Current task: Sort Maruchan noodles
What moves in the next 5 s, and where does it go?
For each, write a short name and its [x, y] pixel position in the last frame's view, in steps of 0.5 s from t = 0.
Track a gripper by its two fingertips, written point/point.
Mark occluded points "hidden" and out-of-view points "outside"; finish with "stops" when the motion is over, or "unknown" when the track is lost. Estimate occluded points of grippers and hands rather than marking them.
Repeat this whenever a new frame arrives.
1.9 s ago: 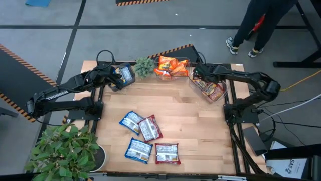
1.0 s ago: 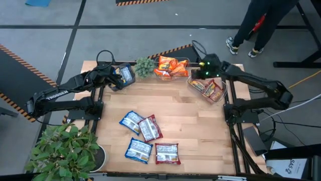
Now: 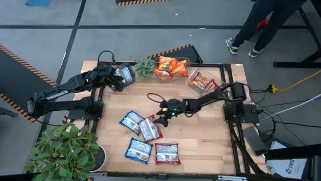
red noodle packet: [150, 128] [149, 129] [158, 117] [168, 105] [188, 88] [205, 76] [205, 82] stops
robot's right gripper: [153, 121]/[156, 115] [146, 129]/[146, 124] [148, 125]/[148, 125] [164, 100]/[164, 100] [197, 72]/[197, 72] [207, 71]/[208, 71] [206, 75]/[206, 73] [201, 81]/[202, 77] [191, 83]/[194, 76] [170, 113]/[171, 107] [172, 144]/[175, 137]

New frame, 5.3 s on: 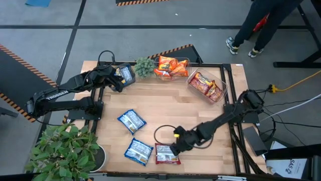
red noodle packet: [167, 153] [168, 150] [169, 146] [170, 143] [184, 119] [198, 94] [210, 75] [212, 76] [215, 77] [217, 79] [216, 83]
robot's right gripper: [171, 149]/[178, 143] [166, 154]/[173, 150] [169, 153]/[171, 152] [177, 138]/[177, 138] [199, 101]/[199, 101] [215, 81]/[215, 81] [221, 76]/[221, 76] [225, 67]/[225, 67] [222, 70]/[222, 70] [219, 68]/[219, 68] [222, 77]/[222, 77]

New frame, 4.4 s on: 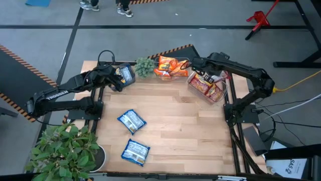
red noodle packet: [217, 78] [216, 82] [216, 86] [214, 88] stops
blue noodle packet: [132, 122] [132, 122] [132, 122] [132, 122] [132, 122] [132, 122] [132, 122] [132, 121] [133, 111] [133, 107] [134, 108]
robot's left gripper: [122, 76]/[123, 77] [122, 77]/[123, 78] [122, 77]/[123, 78] [122, 77]/[123, 78] [123, 78]/[124, 79] [123, 79]/[125, 80] [123, 80]/[125, 81] [123, 79]/[125, 80] [123, 79]/[124, 80] [123, 79]/[124, 80] [126, 86]/[127, 87]
robot's right gripper: [219, 68]/[219, 68] [220, 75]/[220, 75] [218, 82]/[218, 82] [204, 99]/[205, 95] [172, 100]/[174, 97] [150, 118]/[149, 110] [136, 129]/[131, 118] [136, 132]/[131, 123] [135, 120]/[134, 117] [133, 115]/[133, 115] [152, 109]/[151, 107]

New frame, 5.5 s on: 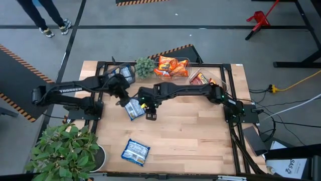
blue noodle packet: [135, 109] [135, 109] [135, 108] [135, 108] [135, 109] [134, 107] [133, 105] [130, 89] [127, 81] [126, 88] [127, 90]
robot's left gripper: [129, 94]/[131, 98] [127, 101]/[129, 105] [126, 106]/[129, 109] [126, 108]/[128, 110] [126, 107]/[129, 109] [127, 107]/[130, 109] [126, 104]/[129, 106] [125, 95]/[128, 96] [115, 76]/[118, 77] [118, 79]/[121, 80] [118, 82]/[121, 84]
robot's right gripper: [147, 112]/[148, 106] [145, 119]/[147, 114] [140, 114]/[143, 109] [141, 109]/[144, 105] [138, 113]/[141, 111] [139, 112]/[140, 112] [137, 108]/[137, 108] [132, 89]/[132, 89] [128, 71]/[128, 71] [128, 84]/[129, 81] [129, 94]/[132, 85]

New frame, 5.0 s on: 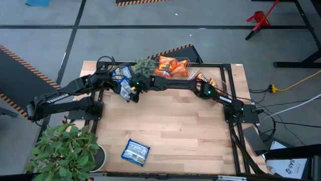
blue noodle packet: [127, 90] [125, 93] [124, 95] [123, 98] [122, 97] [120, 97] [118, 97] [118, 89] [120, 71] [121, 72] [123, 74]
robot's left gripper: [118, 82]/[121, 84] [118, 82]/[121, 84] [117, 82]/[120, 84] [115, 81]/[118, 82] [114, 91]/[116, 92] [113, 90]/[116, 91] [112, 89]/[115, 91] [111, 90]/[114, 91] stops
robot's right gripper: [129, 94]/[132, 85] [128, 95]/[132, 89] [128, 96]/[128, 96] [123, 84]/[124, 84] [128, 95]/[132, 89] [128, 100]/[132, 96] [129, 102]/[129, 102] [125, 89]/[126, 88] [128, 72]/[128, 72] [128, 69]/[129, 69] [128, 69]/[131, 67]

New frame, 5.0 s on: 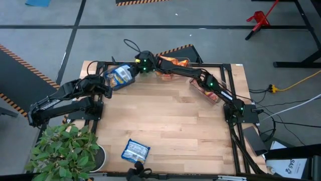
blue noodle packet: [136, 152] [136, 152] [136, 152] [136, 153] [135, 142] [140, 122] [143, 113] stops
robot's left gripper: [110, 88]/[113, 89] [111, 90]/[114, 92] [113, 93]/[115, 94] [113, 93]/[115, 95] [113, 94]/[115, 96] [113, 94]/[115, 96] [113, 95]/[115, 96] [114, 95]/[116, 96] [118, 95]/[120, 96] [125, 103]/[126, 103] [128, 106]/[130, 107]
robot's right gripper: [128, 69]/[131, 67] [129, 92]/[131, 88] [147, 130]/[145, 126] [129, 149]/[126, 144] [134, 153]/[132, 148] [139, 118]/[139, 114] [160, 101]/[163, 97] [163, 106]/[166, 104] [147, 112]/[151, 109] [147, 111]/[153, 107] [145, 112]/[151, 109]

